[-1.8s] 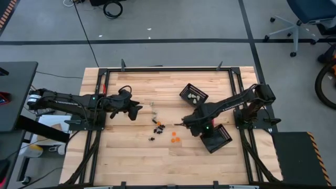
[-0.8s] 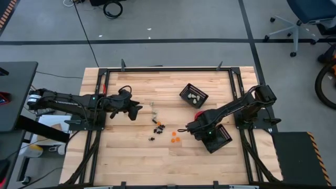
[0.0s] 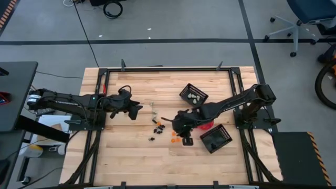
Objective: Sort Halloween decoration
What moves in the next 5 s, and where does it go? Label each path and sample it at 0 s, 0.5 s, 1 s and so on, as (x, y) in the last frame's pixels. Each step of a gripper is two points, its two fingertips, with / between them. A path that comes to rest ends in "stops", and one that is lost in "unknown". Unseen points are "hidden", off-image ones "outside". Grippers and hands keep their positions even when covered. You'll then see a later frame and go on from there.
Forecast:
robot's left gripper: (140, 103)/(143, 106) (143, 115)/(144, 119) (142, 129)/(144, 133) (142, 132)/(143, 137) (142, 128)/(144, 132) (142, 127)/(144, 131) (142, 127)/(144, 131) (142, 127)/(144, 131) (141, 127)/(143, 131) (140, 124)/(142, 129) (138, 124)/(140, 129)
robot's right gripper: (177, 136)/(176, 132) (166, 136)/(166, 132) (159, 130)/(159, 125) (154, 128)/(154, 122) (152, 135)/(151, 130) (151, 143)/(150, 138) (149, 143)/(148, 137) (152, 142)/(151, 139) (158, 140)/(158, 139) (176, 138)/(176, 137) (204, 139)/(204, 138)

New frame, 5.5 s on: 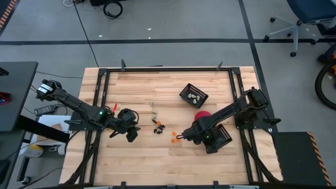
robot's right gripper: (213, 145)/(212, 143) (215, 147)/(214, 142) (194, 142)/(194, 138) (176, 145)/(176, 140) (172, 144)/(170, 137) (173, 144)/(172, 139) (173, 143)/(172, 140) (173, 141)/(172, 138) (185, 131)/(184, 128) (200, 123)/(200, 120) (202, 125)/(202, 121)

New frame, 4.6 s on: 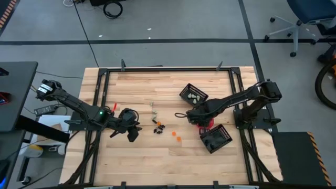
robot's left gripper: (140, 124)/(142, 129) (140, 124)/(142, 129) (140, 124)/(142, 129) (140, 124)/(142, 129) (140, 123)/(143, 127) (141, 120)/(144, 125) (141, 119)/(144, 123) (140, 123)/(142, 127) (138, 117)/(140, 121) stops
robot's right gripper: (201, 124)/(201, 121) (202, 125)/(202, 121) (195, 123)/(196, 118) (179, 126)/(179, 120) (170, 131)/(170, 125) (165, 130)/(165, 124) (162, 124)/(163, 118) (157, 123)/(158, 117) (153, 113)/(154, 109) (151, 109)/(152, 104) (154, 114)/(154, 109)

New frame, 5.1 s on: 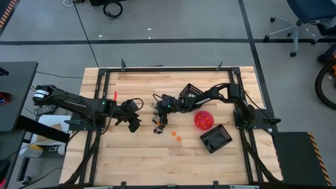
small pale green skull: (154, 112) hidden hidden hidden hidden hidden hidden hidden (162, 113) hidden hidden
robot's right gripper: (154, 114)/(155, 108) (156, 113)/(157, 111) (157, 112)/(157, 112) (149, 112)/(150, 109) (149, 114)/(150, 110) (151, 113)/(151, 112) (153, 109)/(153, 109) (160, 111)/(160, 106) (163, 116)/(163, 110) (161, 115)/(162, 112) (167, 113)/(167, 110)

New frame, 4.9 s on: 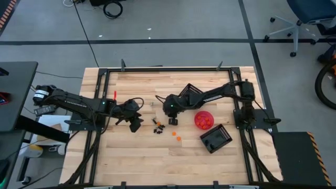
robot's left gripper: (142, 116)/(144, 120) (146, 108)/(148, 111) (146, 108)/(149, 111) (146, 109)/(149, 113) (147, 111)/(149, 114) (145, 118)/(147, 121) (146, 114)/(149, 117) (145, 117)/(147, 121) stops
robot's right gripper: (165, 115)/(166, 111) (179, 97)/(179, 94) (188, 93)/(190, 91) (184, 98)/(186, 94) (167, 104)/(168, 99) (161, 113)/(162, 109) (156, 116)/(158, 111) (157, 130)/(157, 123) (162, 130)/(162, 123) stops

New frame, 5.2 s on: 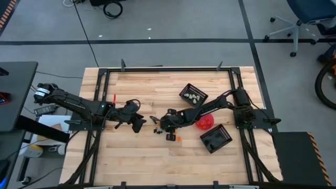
small black spider decoration: hidden (164, 127) hidden hidden hidden hidden hidden hidden hidden hidden (209, 139)
robot's right gripper: (164, 128)/(164, 125) (171, 127)/(171, 125) (165, 130)/(165, 126) (163, 128)/(163, 124) (163, 128)/(163, 125) (164, 128)/(164, 127) (169, 131)/(169, 130) (199, 136)/(199, 135) (209, 139)/(209, 137) (205, 141)/(205, 137) (179, 142)/(178, 136)

